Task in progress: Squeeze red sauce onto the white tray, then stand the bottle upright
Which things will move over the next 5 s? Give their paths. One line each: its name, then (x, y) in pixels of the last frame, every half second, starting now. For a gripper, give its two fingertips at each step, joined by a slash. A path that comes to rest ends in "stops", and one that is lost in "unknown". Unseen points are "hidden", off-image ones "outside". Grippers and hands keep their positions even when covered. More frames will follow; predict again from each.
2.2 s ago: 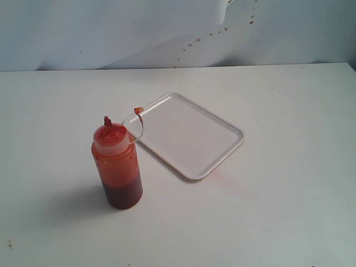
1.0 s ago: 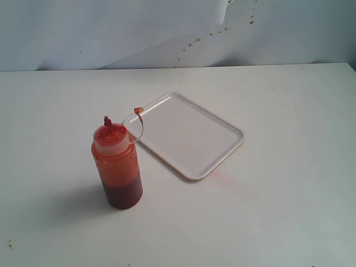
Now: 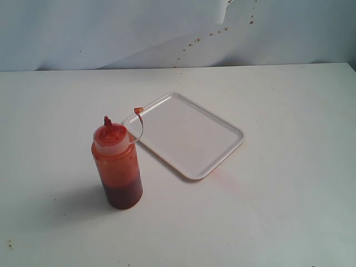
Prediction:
robot's left gripper: outside outside outside (51, 147)/(51, 147) (62, 173)/(62, 173) (65, 170)/(65, 170) (59, 156)/(59, 156) (89, 213)/(89, 213) (83, 202)/(96, 219) (82, 177)/(111, 216) (79, 175)/(110, 212)

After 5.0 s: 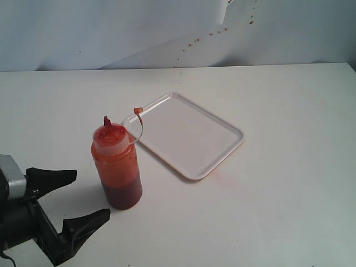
robot's left gripper: (79, 175)/(110, 212) (78, 173)/(108, 211) (80, 175)/(109, 214) (96, 183)/(119, 223) (102, 176)/(124, 216) (104, 168)/(125, 208) (110, 160)/(129, 200) (114, 155)/(131, 196) (122, 155)/(137, 195) stops

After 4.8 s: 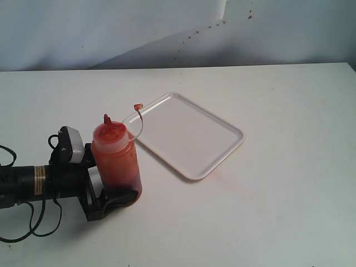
red sauce squeeze bottle: (117, 163) (119, 162) (120, 160) (120, 159) (120, 159) (111, 127) (100, 101) (108, 83) (142, 82) (141, 67) (139, 60)
robot's left gripper: (123, 158)/(138, 193) (130, 160)/(144, 198) (129, 161)/(146, 194) (131, 168)/(143, 191) (132, 168)/(143, 191) (123, 134)/(139, 157) (102, 100)/(124, 123) (105, 78)/(124, 105) (126, 61)/(136, 92) (125, 36)/(135, 68) (127, 20)/(126, 49)

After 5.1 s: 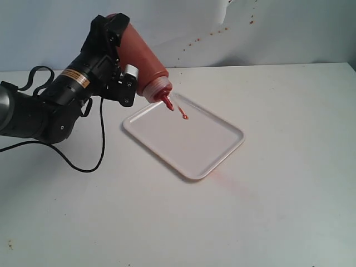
red sauce squeeze bottle: (138, 59) (139, 51) (147, 41) (150, 43) (154, 45) (163, 48) (169, 52) (168, 55) stops
robot's left gripper: (127, 17)/(125, 45) (133, 6)/(126, 31) outside/(129, 12) outside/(139, 17) outside/(140, 13) (161, 1)/(148, 18) (168, 13)/(153, 27) stops
robot's right gripper: outside (297, 105)/(297, 105) (248, 44)/(249, 44) (173, 37)/(210, 21) (156, 56)/(187, 44) (159, 71)/(188, 52) (158, 73)/(186, 53) (154, 84)/(174, 70) (154, 84)/(175, 69) (155, 84)/(175, 69) (150, 86)/(181, 61)

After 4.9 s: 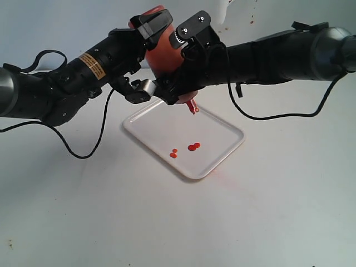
red sauce squeeze bottle: (167, 56) (168, 55) (168, 55) (168, 55) (156, 60) (133, 78) (116, 90) (103, 88) (103, 93) (111, 104) (117, 113)
robot's left gripper: (169, 15)/(154, 29) (170, 15)/(154, 29) (170, 15)/(154, 29) (170, 15)/(154, 29) (149, 20)/(137, 40) (112, 44)/(116, 72) (89, 80)/(112, 105) (103, 108)/(131, 124) (87, 99)/(119, 117) (116, 113)/(141, 141) (126, 123)/(149, 156)
robot's right gripper: (150, 89)/(181, 64) (153, 74)/(175, 60) (153, 74)/(175, 59) (149, 75)/(182, 51) (194, 42)/(235, 13) (256, 34)/(282, 23) (265, 83)/(287, 79) (239, 129)/(257, 121) (223, 133)/(238, 121) (211, 171)/(222, 155) (200, 185)/(209, 169)

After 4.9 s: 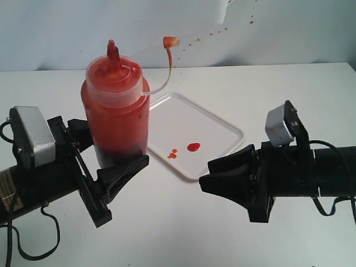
red sauce squeeze bottle: (117, 114) (116, 112) (115, 113) (115, 113) (115, 113) (115, 112) (113, 114) (114, 119) (118, 129) (122, 136) (120, 137)
robot's left gripper: (126, 123)/(149, 156) (131, 131)/(151, 161) (131, 133)/(151, 161) (131, 133)/(151, 160) (131, 134)/(151, 161) (131, 134)/(151, 160) (124, 136)/(146, 158) (122, 136)/(145, 159) (125, 151)/(147, 170) (127, 152)/(149, 174) (127, 153)/(148, 176)
robot's right gripper: (201, 186)/(209, 169) (193, 185)/(199, 168) (189, 197)/(200, 160) (188, 199)/(200, 157) (187, 192)/(200, 151) (216, 149)/(248, 118) (177, 148)/(197, 110) (153, 186)/(171, 144) (136, 171)/(157, 132) (116, 162)/(138, 127) (111, 161)/(130, 130)

